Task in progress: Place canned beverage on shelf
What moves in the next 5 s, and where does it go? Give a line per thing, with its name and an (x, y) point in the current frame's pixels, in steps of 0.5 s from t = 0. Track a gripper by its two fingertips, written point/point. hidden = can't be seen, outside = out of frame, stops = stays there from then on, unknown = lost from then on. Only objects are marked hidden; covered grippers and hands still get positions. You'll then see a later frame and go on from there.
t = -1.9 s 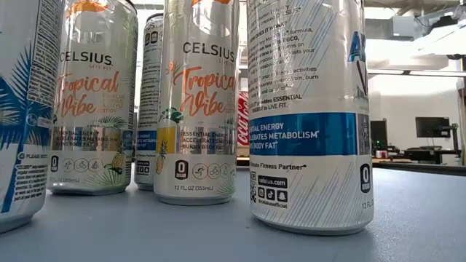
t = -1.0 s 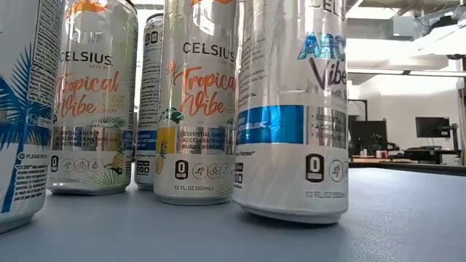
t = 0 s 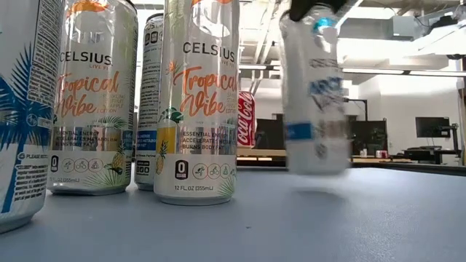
white and blue Celsius Arctic Vibe can: (314, 90) (288, 52) (278, 71) (268, 90) (261, 106) (261, 111) (261, 115) (259, 116) (259, 120) stops
black robot gripper: (293, 20)/(336, 12) (282, 13)/(306, 11) (275, 38)/(292, 35) (267, 62)/(278, 60) (261, 83)/(267, 80) (261, 88)/(267, 85) (260, 92)/(266, 88) (259, 91)/(265, 89) (260, 95)/(265, 93) stops

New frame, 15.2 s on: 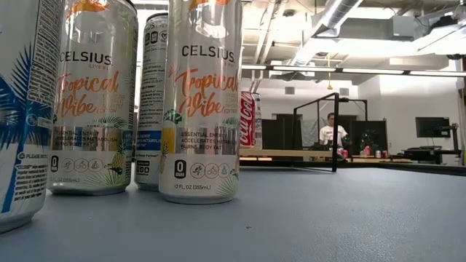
white and orange Celsius Tropical Vibe can: (202, 99) (202, 99) (198, 99) (200, 99) (201, 99) (202, 99) (202, 99) (201, 99) (248, 78) (286, 39) (285, 44)
black robot gripper: outside outside outside outside outside outside outside (192, 9)/(245, 13) outside outside (284, 24)/(293, 20)

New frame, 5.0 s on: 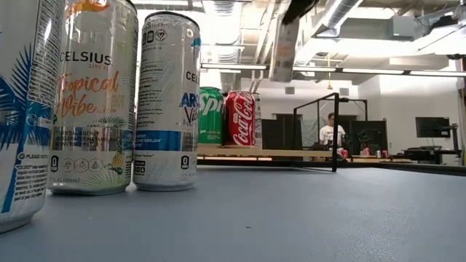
white and orange Celsius Tropical Vibe can: (285, 44) (279, 91) (282, 104) (282, 116) (282, 120) stops
black robot gripper: (284, 24)/(293, 20) (278, 73)/(285, 68) (282, 84)/(288, 80) (282, 97)/(284, 89) (282, 102)/(282, 93) (283, 102)/(282, 92) (283, 104)/(282, 95) (284, 106)/(283, 96) outside outside outside

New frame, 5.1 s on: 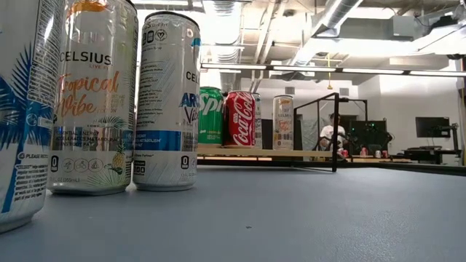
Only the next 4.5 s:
white and blue Celsius Arctic Vibe can: (167, 102) (167, 102) (167, 102) (167, 103) (171, 102) (199, 88) (222, 89) (244, 94) (265, 100) (269, 114)
black robot gripper: outside outside outside (181, 40)/(143, 12) (180, 38)/(157, 12) (194, 36)/(194, 19) (216, 47)/(222, 35) (238, 61)/(246, 53) (261, 75)/(270, 71) (265, 91)/(274, 86)

